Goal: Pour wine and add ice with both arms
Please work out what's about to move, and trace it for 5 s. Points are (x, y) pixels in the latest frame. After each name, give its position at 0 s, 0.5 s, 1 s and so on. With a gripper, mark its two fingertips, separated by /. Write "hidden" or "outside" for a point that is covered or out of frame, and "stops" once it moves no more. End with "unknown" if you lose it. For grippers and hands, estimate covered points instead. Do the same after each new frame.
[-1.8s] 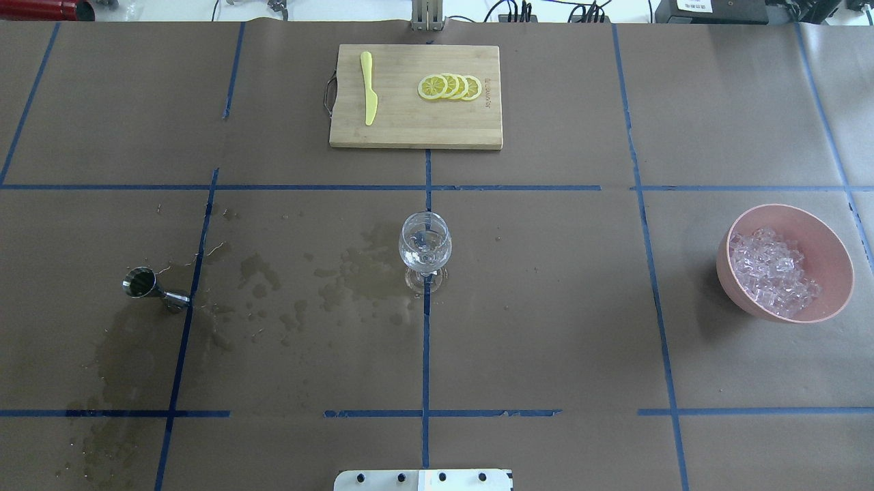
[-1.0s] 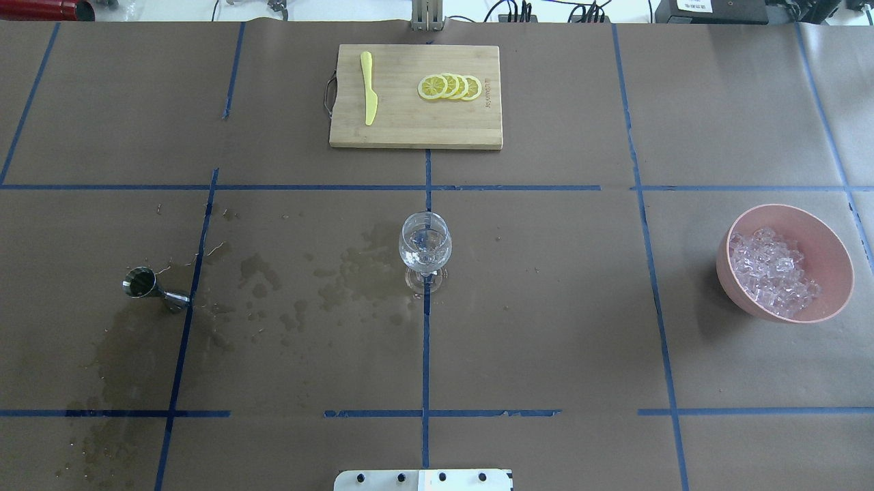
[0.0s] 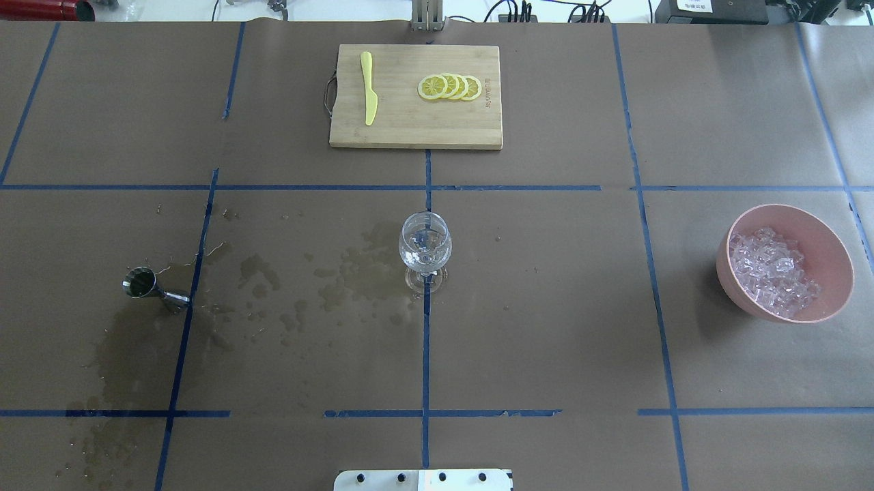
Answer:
robot's left gripper: outside outside outside/(14, 119) (17, 149)/(63, 174) (73, 209)/(122, 227) (98, 253)/(149, 268) (124, 271)/(174, 284) (127, 276)/(177, 289) (133, 280)/(182, 292) (134, 282)/(178, 292) (148, 281)/(173, 287)

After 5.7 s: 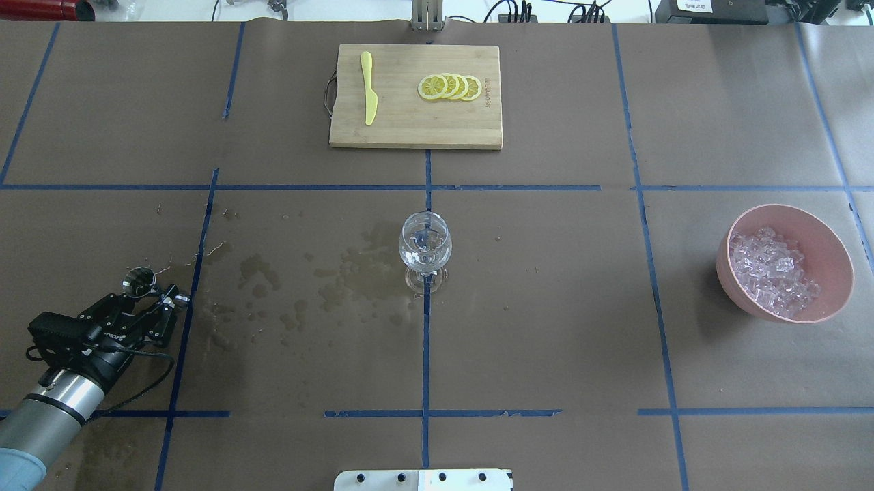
steel jigger: (154, 289) (154, 289) (154, 289) (151, 285) (149, 281) (166, 272) (217, 248) (269, 223) (318, 208) (360, 213) (379, 221)
robot's left gripper: (151, 283)/(177, 289) (153, 285)/(179, 291) (160, 285)/(175, 288) (161, 282)/(171, 285) (156, 275)/(167, 279) (176, 274)/(186, 281) (221, 270)/(229, 280) (256, 237)/(262, 249) (331, 207)/(338, 218) (367, 213)/(373, 225) (376, 235)/(381, 247)

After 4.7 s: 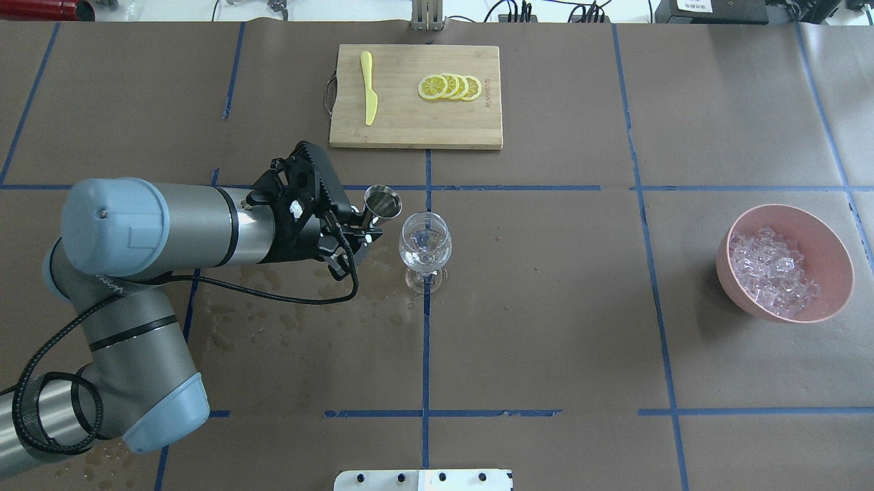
steel jigger: (376, 215) (382, 224) (390, 231) (399, 238) (405, 241) (406, 241) (407, 238) (409, 236) hidden hidden hidden
robot's left gripper: (373, 223)/(378, 235) (376, 237)/(382, 250) (386, 248)/(392, 261) (382, 258)/(388, 271) (378, 258)/(384, 270) (371, 257)/(378, 269) stops

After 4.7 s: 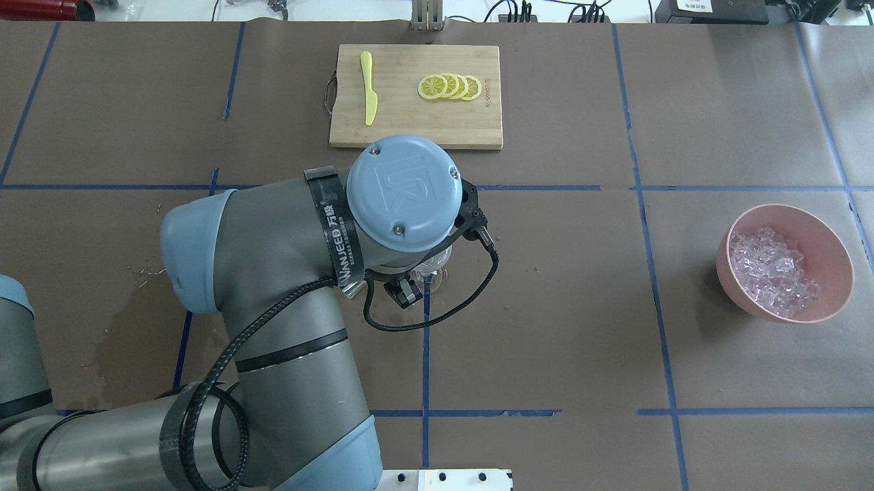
steel jigger: hidden hidden hidden hidden hidden hidden hidden hidden (233, 175) (178, 187) (123, 198)
robot's left gripper: (374, 263)/(381, 275) (375, 260)/(383, 274) (375, 259)/(383, 272) (368, 259)/(375, 272) (365, 258)/(373, 272) (359, 255)/(367, 268) (318, 223)/(326, 236) (263, 187)/(272, 200) (224, 184)/(235, 194) (152, 179)/(164, 188) (119, 192)/(131, 199)

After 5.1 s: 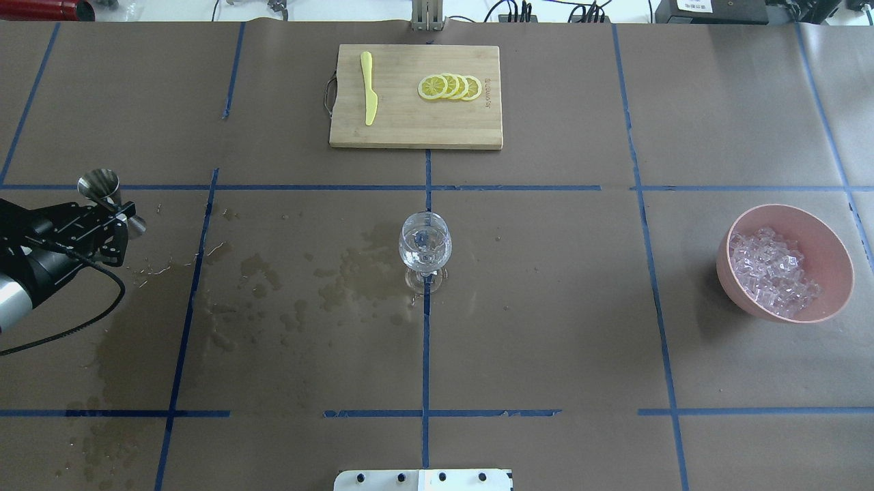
steel jigger: (112, 200) (125, 220) (139, 240) (152, 260) (156, 266) (157, 269) stops
robot's left gripper: (121, 200)/(134, 206) (138, 241)/(150, 244) (154, 252)/(166, 255) (160, 259)/(172, 262) (164, 266)/(175, 269) (164, 268)/(176, 271) (158, 268)/(179, 272) (150, 264)/(182, 270) (121, 250)/(172, 257) (109, 237)/(162, 245) (93, 204)/(148, 225)

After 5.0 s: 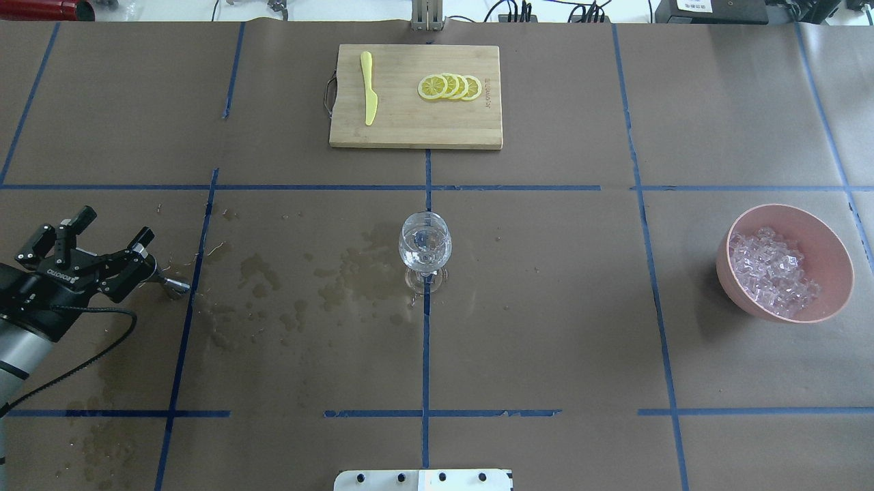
robot's left gripper: (95, 209)/(150, 229) (55, 127)/(112, 160) outside/(4, 110) outside outside outside outside outside stops
robot's right gripper: outside outside outside outside outside outside outside (860, 181)/outside (795, 218)/(849, 215) (785, 248)/(828, 246) (776, 260)/(809, 258)

